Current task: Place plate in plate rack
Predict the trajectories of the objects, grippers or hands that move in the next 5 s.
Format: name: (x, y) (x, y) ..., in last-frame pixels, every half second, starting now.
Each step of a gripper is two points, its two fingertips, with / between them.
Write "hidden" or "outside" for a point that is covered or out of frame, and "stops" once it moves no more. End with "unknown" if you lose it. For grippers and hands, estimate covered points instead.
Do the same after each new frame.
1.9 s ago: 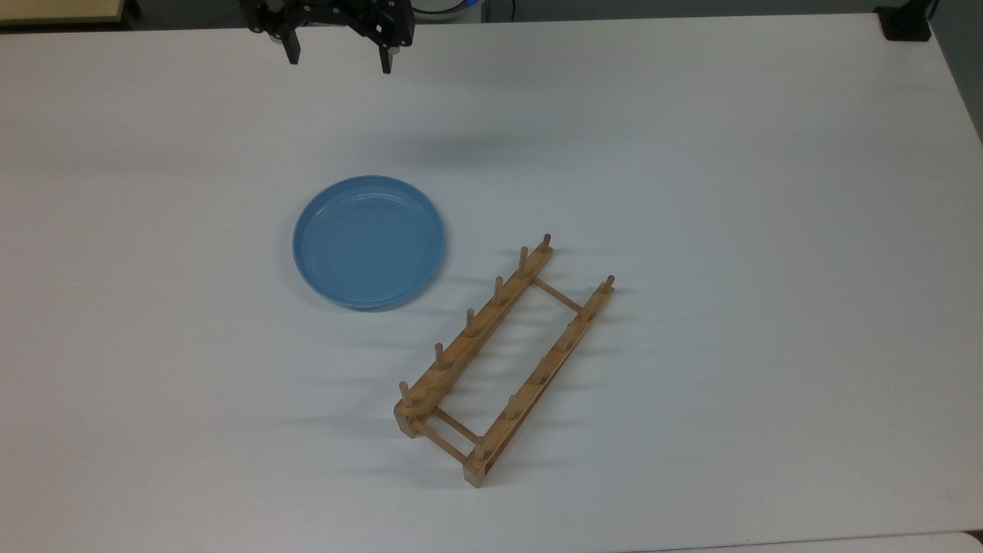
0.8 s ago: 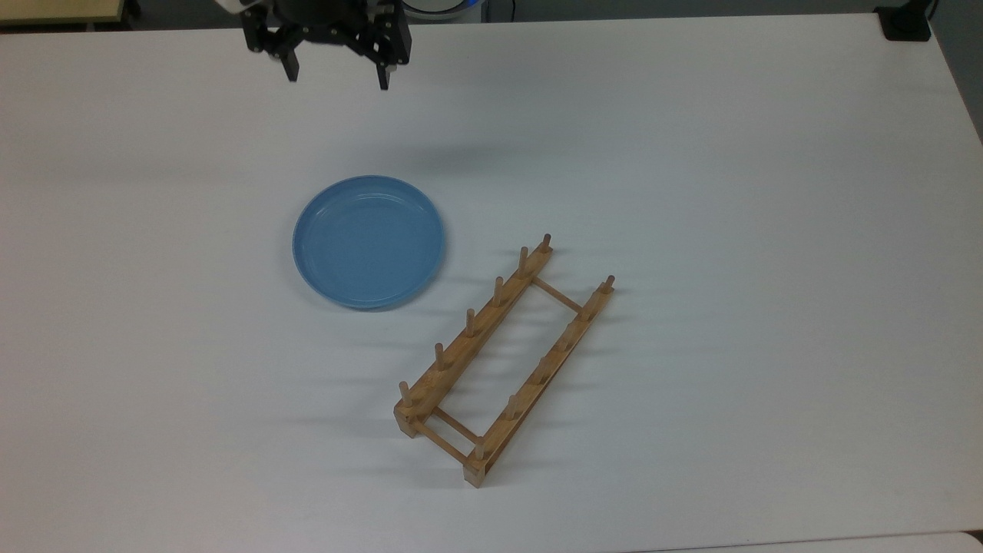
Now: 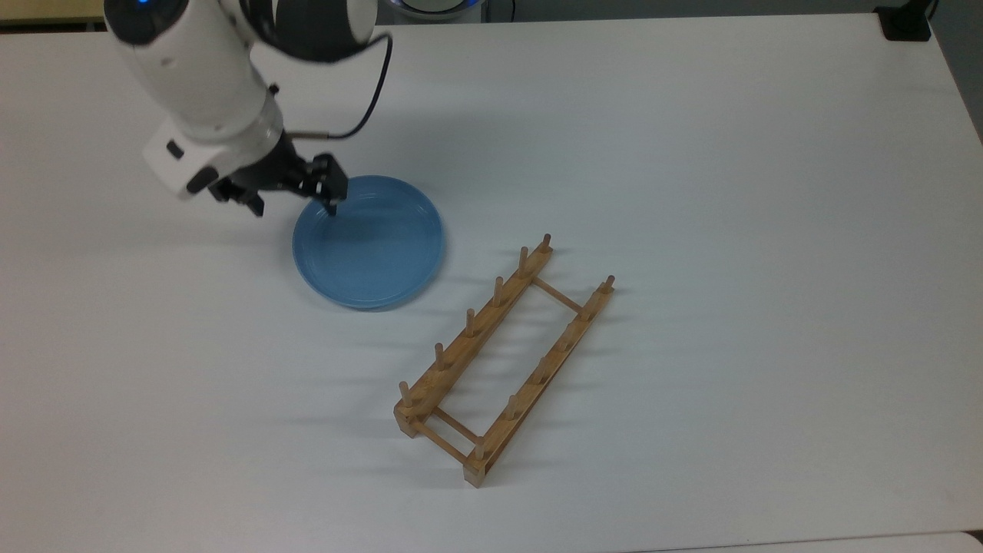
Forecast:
blue plate: (369, 243) (369, 243) (369, 243) (360, 244) (370, 270) (357, 241) (329, 226) (312, 247) (382, 278) (413, 300) (447, 304)
gripper: (265, 209)/(332, 208) (260, 247)/(312, 248) (274, 254)/(309, 254) (292, 268)/(305, 269) (301, 272)/(308, 272) (295, 247)/(300, 247) (224, 230)/(230, 229) (198, 235)/(205, 234) (300, 247)/(307, 247) (307, 252)/(314, 253) (367, 264)/(372, 265)

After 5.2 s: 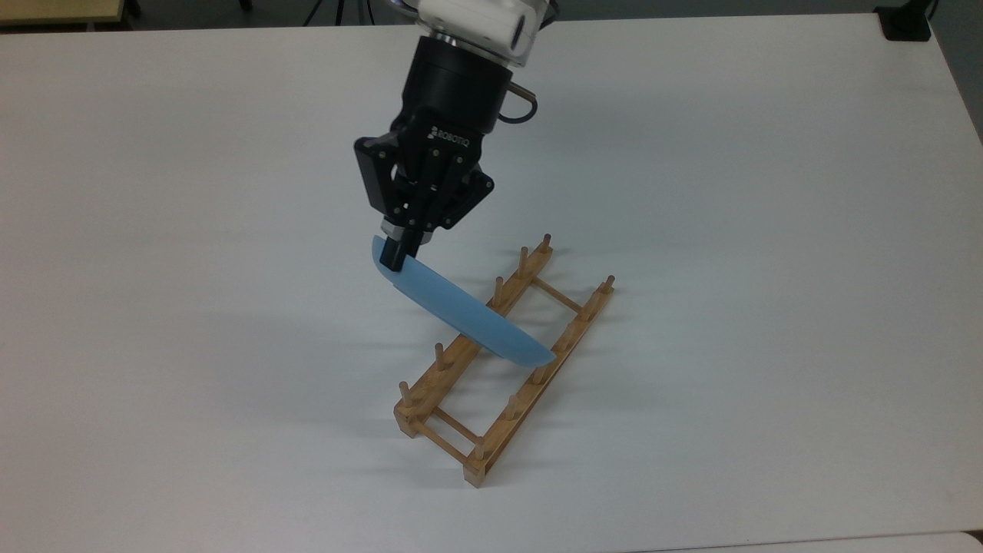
blue plate: (464, 303) (458, 311) (461, 314) (461, 327) (471, 338) (487, 342) (484, 348) (490, 355) stops
gripper: (390, 267)/(395, 268) (392, 282)/(396, 282) (393, 278)/(398, 279) (395, 289)/(399, 289) (415, 307)/(419, 307) (432, 312)/(436, 313) (430, 312)/(460, 316) (434, 288)/(517, 307) (465, 260)/(555, 282) (402, 138)/(484, 152) (359, 93)/(438, 111)

